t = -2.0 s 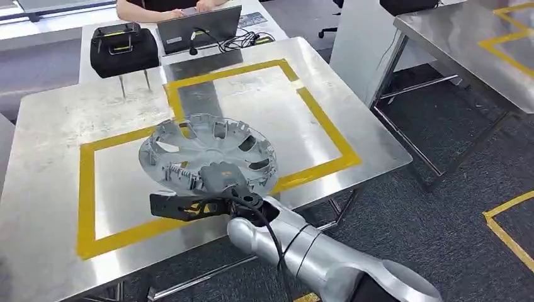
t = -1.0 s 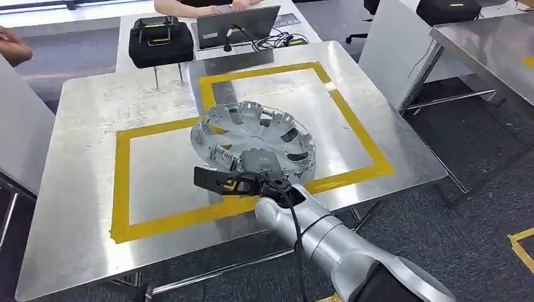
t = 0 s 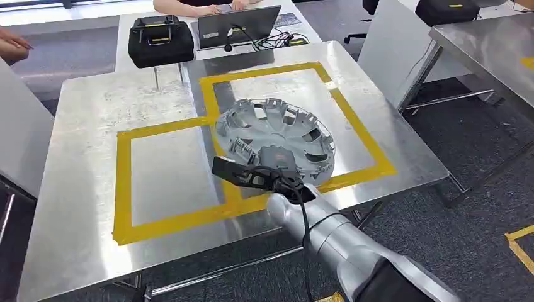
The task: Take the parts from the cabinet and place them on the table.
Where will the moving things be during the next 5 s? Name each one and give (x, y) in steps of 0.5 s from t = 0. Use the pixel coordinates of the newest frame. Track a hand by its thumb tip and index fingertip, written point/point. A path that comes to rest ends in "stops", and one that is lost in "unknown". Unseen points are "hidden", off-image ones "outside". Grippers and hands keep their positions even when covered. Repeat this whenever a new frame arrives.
gray plastic hubcap: (275, 143) (298, 144) (300, 144) (301, 153) (296, 154) (296, 155) (295, 155) (298, 156) (302, 160) (286, 151) (296, 144)
right robot hand: (266, 159)/(264, 148) (285, 159)/(285, 148) (286, 160)/(286, 150) (276, 184)/(282, 171) (265, 177)/(274, 161) (269, 162)/(272, 133) (271, 152)/(272, 115) (342, 108)/(355, 82) outside outside outside

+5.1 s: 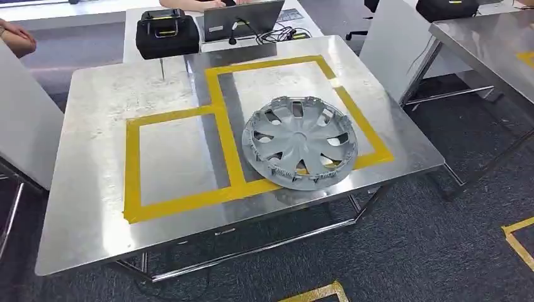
gray plastic hubcap: (300, 143) (296, 133) (319, 122) (305, 108) (279, 100) (235, 98) (200, 98) (147, 112) (93, 132) (40, 168) hidden

